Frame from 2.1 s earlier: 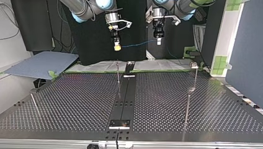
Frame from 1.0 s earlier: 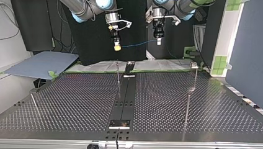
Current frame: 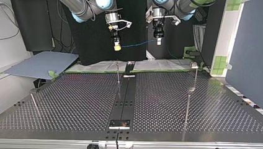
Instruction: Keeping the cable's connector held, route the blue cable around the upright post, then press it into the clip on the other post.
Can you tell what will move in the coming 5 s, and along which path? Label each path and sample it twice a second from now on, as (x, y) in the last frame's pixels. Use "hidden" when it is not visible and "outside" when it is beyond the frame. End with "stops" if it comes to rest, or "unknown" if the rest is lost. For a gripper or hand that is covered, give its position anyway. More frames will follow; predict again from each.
blue cable with connector: (150, 43) (150, 42) (150, 41) (150, 41) (151, 40) (152, 40) (155, 45) (157, 54) (162, 64) (167, 75) (173, 85)
robot's left gripper: (158, 43) (158, 43) (159, 41) (159, 40) (159, 40) (159, 41) (161, 48) (167, 57) (174, 70) (187, 82) (204, 92)
robot's right gripper: (117, 47) (117, 47) (117, 47) (117, 47) (120, 40) (120, 40) (126, 46) (128, 58) (129, 70) (131, 78) (134, 87)

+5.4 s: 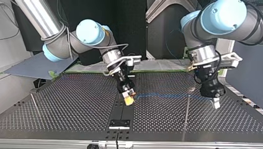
blue cable with connector: (177, 93) (178, 101) (178, 100) (173, 99) (171, 97) (168, 96) (167, 93) (166, 92) (165, 89) (164, 87) (164, 85)
robot's left gripper: (217, 106) (220, 116) (218, 116) (200, 111) (197, 108) (187, 101) stops
robot's right gripper: (131, 99) (130, 106) (132, 101) (133, 97) (133, 91) (131, 86) (131, 79) (131, 72) (130, 68) (128, 60) (126, 56)

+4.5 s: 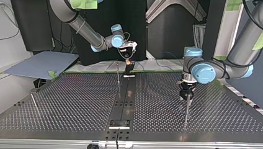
blue cable with connector: (164, 87) (164, 85) (163, 84) (162, 83) (161, 83) (160, 83) stops
robot's left gripper: (185, 102) (185, 102) (185, 102) (185, 102) (186, 102) (187, 101) (189, 101) (190, 100) (188, 99) (183, 97) (183, 91)
robot's right gripper: (128, 60) (126, 56) (121, 55) (118, 53) (111, 57) (109, 58) (106, 52) (104, 46) (102, 48) stops

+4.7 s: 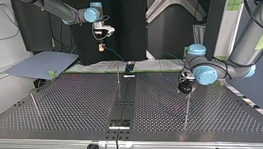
robot's left gripper: (183, 94) (185, 90) (188, 89) (195, 88) (197, 89) (195, 88) (202, 84) (199, 83) (203, 85) (204, 93) (208, 91)

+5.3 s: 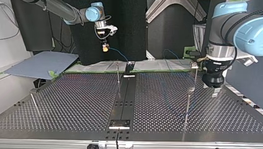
robot's left gripper: (211, 90) (209, 90) (199, 91) (184, 95) (168, 101) (151, 95) (152, 94) (158, 94) (161, 96) (165, 95) (164, 92)

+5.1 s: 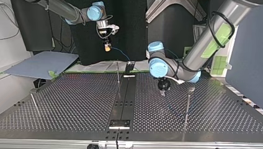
robot's left gripper: (165, 92) (165, 87) (166, 84) (162, 80) (156, 77) (150, 73) (143, 70) (140, 64) (137, 63) (138, 63) (137, 68)

